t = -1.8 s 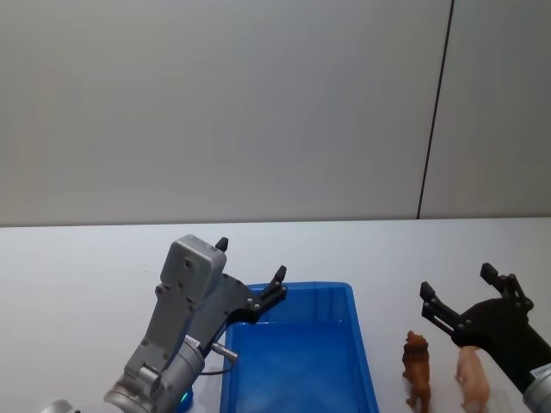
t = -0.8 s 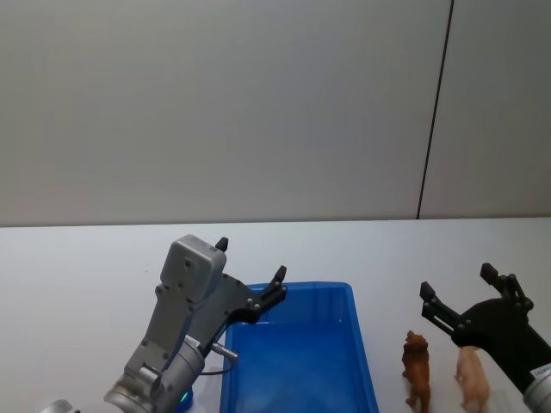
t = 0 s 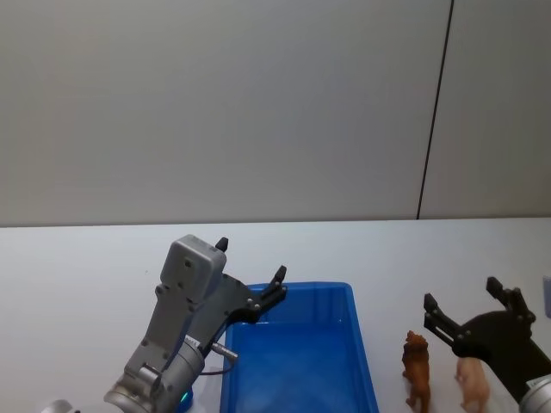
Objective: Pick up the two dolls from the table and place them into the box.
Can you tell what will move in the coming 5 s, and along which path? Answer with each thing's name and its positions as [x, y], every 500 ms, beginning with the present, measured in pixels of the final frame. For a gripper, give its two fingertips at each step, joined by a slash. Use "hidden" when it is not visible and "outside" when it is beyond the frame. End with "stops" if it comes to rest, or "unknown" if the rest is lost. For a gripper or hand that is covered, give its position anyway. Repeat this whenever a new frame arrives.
pink toy pig: [473, 377] [473, 377] [473, 377] [473, 377] [474, 375] [475, 358] [449, 329] [397, 338] [329, 384] [320, 391] [319, 391]
robot's right gripper: [427, 299]/[486, 281] [446, 324]/[507, 310] [456, 349]/[517, 336] [451, 367]/[509, 355] [455, 378]/[490, 370] [461, 367]/[483, 362] [445, 330]/[468, 324] [383, 323]/[404, 314] [324, 334]/[352, 319] [316, 337]/[367, 312] [352, 332]/[407, 312]

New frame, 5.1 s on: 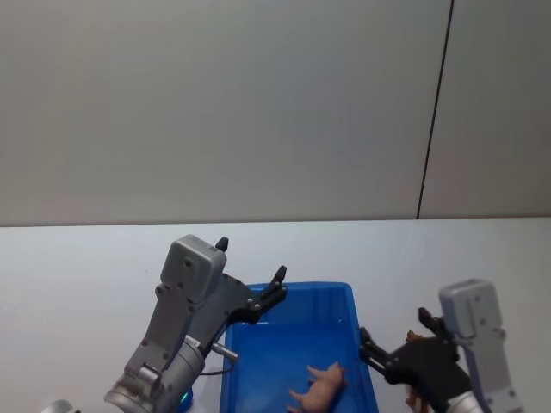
pink toy pig: [319, 391] [319, 391] [319, 391] [319, 391] [319, 391] [319, 391] [319, 391] [320, 394] [322, 401] [323, 408] [324, 411]
brown toy lion: [417, 370] [417, 370] [417, 370] [419, 369] [426, 361] [419, 339] [373, 312] [337, 303] [316, 323] [294, 343] [286, 351]
robot's left gripper: [224, 242]/[279, 269] [224, 242]/[279, 269] [224, 242]/[279, 269] [224, 242]/[279, 269] [224, 242]/[279, 269] [224, 242]/[279, 269] [224, 242]/[279, 269] [224, 242]/[279, 269] [224, 242]/[279, 269] [224, 242]/[279, 269] [214, 251]/[269, 278]
robot's right gripper: [362, 333]/[417, 313] [394, 353]/[452, 336] [400, 379]/[456, 363] [410, 387]/[446, 378] [425, 385]/[442, 381] [422, 357]/[438, 352] [376, 324]/[393, 317] [332, 316]/[359, 305] [336, 311]/[388, 292] [384, 304]/[443, 289] [404, 302]/[465, 289]

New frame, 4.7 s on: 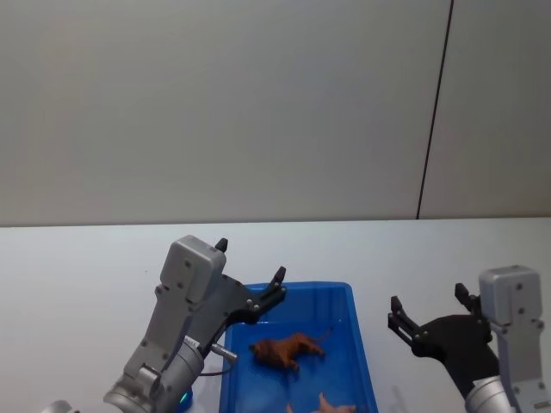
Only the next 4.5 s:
round blue toy: [175, 392] [175, 392] [175, 392] [175, 392] [175, 392] [175, 388] [182, 368] [211, 330] [250, 331] [273, 370]
robot's left gripper: [223, 243]/[278, 270] [201, 263]/[255, 289] [172, 298]/[225, 322] [155, 331]/[208, 353] [153, 355]/[196, 373] [165, 366]/[184, 374] [177, 348]/[188, 353] [209, 306]/[216, 310] [255, 279]/[277, 296] [267, 266]/[310, 303]
robot's right gripper: [395, 303]/[455, 289] [407, 302]/[469, 289] [411, 301]/[473, 290] stops

